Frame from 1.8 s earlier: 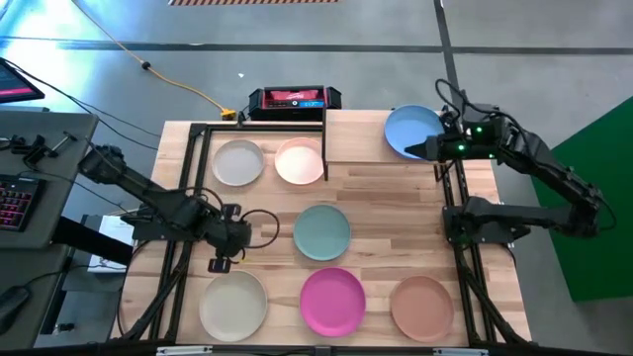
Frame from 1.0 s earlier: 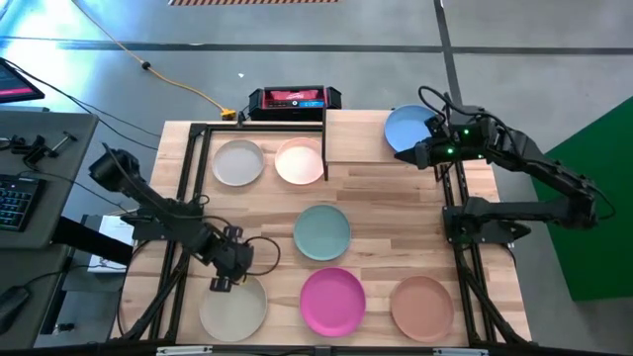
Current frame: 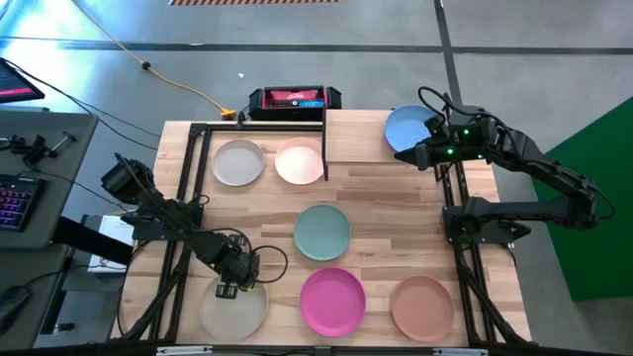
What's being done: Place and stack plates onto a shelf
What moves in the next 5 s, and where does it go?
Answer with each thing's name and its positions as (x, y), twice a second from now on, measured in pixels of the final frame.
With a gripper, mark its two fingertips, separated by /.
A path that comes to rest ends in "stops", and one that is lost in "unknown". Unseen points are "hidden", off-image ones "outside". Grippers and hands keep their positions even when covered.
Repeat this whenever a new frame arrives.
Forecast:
beige plate: (233, 306) (238, 304) (251, 287) (276, 246) (296, 207) (298, 179) (301, 177) (301, 176) (300, 173) (300, 173) (305, 172)
robot's left gripper: (240, 269)/(238, 275) (242, 273)/(242, 273) (248, 259)/(248, 259) (271, 227)/(271, 227) (283, 172)/(283, 172) (282, 151)/(282, 151) (284, 150)/(284, 150) (286, 149)/(286, 149) (285, 148)/(285, 148) (286, 148)/(287, 149) (286, 148)/(289, 154)
robot's right gripper: (394, 156)/(396, 155) (394, 156)/(396, 155) (394, 158)/(397, 154) (391, 155)/(395, 153) (370, 161)/(375, 157) (344, 155)/(350, 148) (326, 166)/(332, 159) (321, 163)/(328, 156) (323, 161)/(324, 161) stops

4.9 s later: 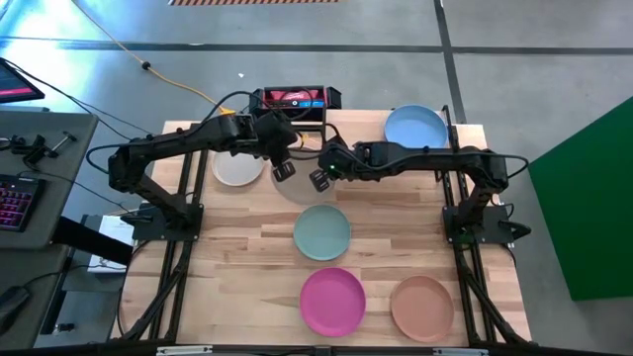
beige plate: (302, 174) (317, 163) (350, 129) (393, 106) (425, 106) (430, 112) (429, 118) (423, 122) (418, 125) (417, 130) (416, 131)
robot's left gripper: (288, 150)/(290, 154) (280, 138)/(283, 145) (269, 133)/(272, 140) stops
robot's right gripper: (326, 163)/(326, 163) (340, 155)/(340, 155) (378, 122)/(378, 122) (421, 105)/(421, 105) (459, 108)/(459, 108) (457, 131)/(457, 131) (443, 142)/(443, 142) (431, 145)/(431, 145) (431, 149)/(431, 149) stops

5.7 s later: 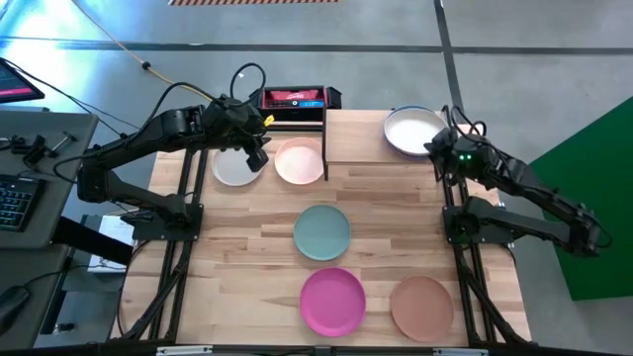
robot's left gripper: (266, 131)/(270, 138) (266, 131)/(270, 138) (266, 131)/(270, 138) (266, 131)/(270, 138) (270, 138)/(273, 145) (284, 173)/(287, 179) (293, 211)/(296, 217) (307, 244)/(310, 250) (311, 263)/(314, 270) (310, 272)/(313, 279) (309, 272)/(312, 278)
robot's right gripper: (424, 145)/(427, 154) (422, 153)/(424, 162) (421, 150)/(424, 159) (423, 147)/(426, 156) (417, 144)/(420, 151) (410, 143)/(410, 145) (408, 158)/(406, 155) (407, 162)/(406, 158) stops

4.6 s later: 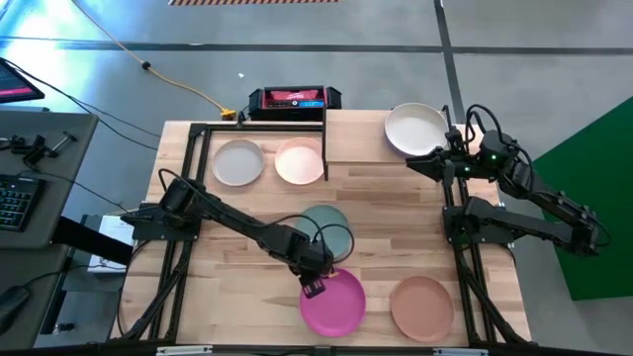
magenta plate: (332, 302) (332, 302) (332, 302) (332, 302) (332, 302) (329, 305) (324, 296) (316, 264) (307, 233) (297, 211) (285, 192)
robot's left gripper: (310, 272)/(313, 278) (310, 272)/(312, 278) (312, 273)/(315, 280) (313, 275)/(316, 281) (313, 275)/(315, 278) (313, 277)/(314, 277) (312, 264)/(312, 264) (309, 243)/(309, 243) (292, 204)/(292, 204) (280, 174)/(280, 174) (273, 160)/(273, 160)
robot's right gripper: (406, 164)/(405, 161) (406, 163)/(406, 160) (406, 163)/(406, 160) (406, 163)/(406, 160) (406, 163)/(406, 160) (406, 163)/(406, 160) (406, 163)/(406, 160) (407, 163)/(406, 160) (401, 161)/(400, 157) (382, 152)/(381, 147) (360, 140)/(363, 132)

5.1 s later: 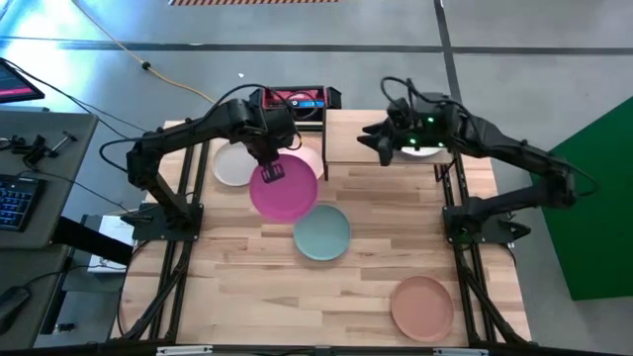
magenta plate: (283, 188) (283, 184) (286, 182) (290, 180) (296, 178) (298, 178) (300, 178) (312, 171) (325, 165) (344, 153) (386, 121)
robot's left gripper: (272, 158)/(272, 158) (272, 155)/(272, 155) (275, 153)/(275, 153) (278, 152)/(278, 152) (285, 149)/(285, 149) (286, 149)/(286, 149) (288, 147)/(288, 148) (289, 147)/(290, 151) (286, 144)/(288, 151) (281, 139)/(284, 147) (281, 139)/(284, 146)
robot's right gripper: (357, 139)/(362, 132) (333, 155)/(339, 147) (318, 168)/(324, 159) (316, 168)/(323, 159) (317, 168)/(323, 160) (321, 164)/(322, 164) (324, 164)/(324, 164) (325, 165)/(325, 165) (339, 165)/(339, 165) (372, 142)/(372, 142) (419, 114)/(419, 114)

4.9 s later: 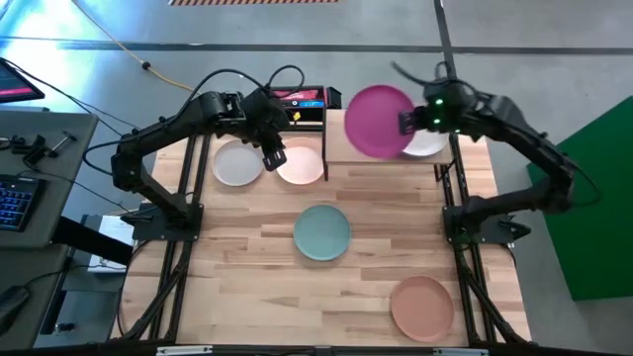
magenta plate: (381, 122) (407, 120) (423, 118) (419, 119) (415, 125) stops
robot's right gripper: (410, 115)/(410, 115) (439, 124)/(439, 124) (454, 126)/(454, 126) (444, 131)/(444, 131) (438, 140)/(438, 140) (439, 141)/(439, 141) (439, 140)/(440, 141) (442, 135)/(446, 139) (454, 138)/(459, 142) (454, 139)/(456, 140) (452, 139)/(453, 140)

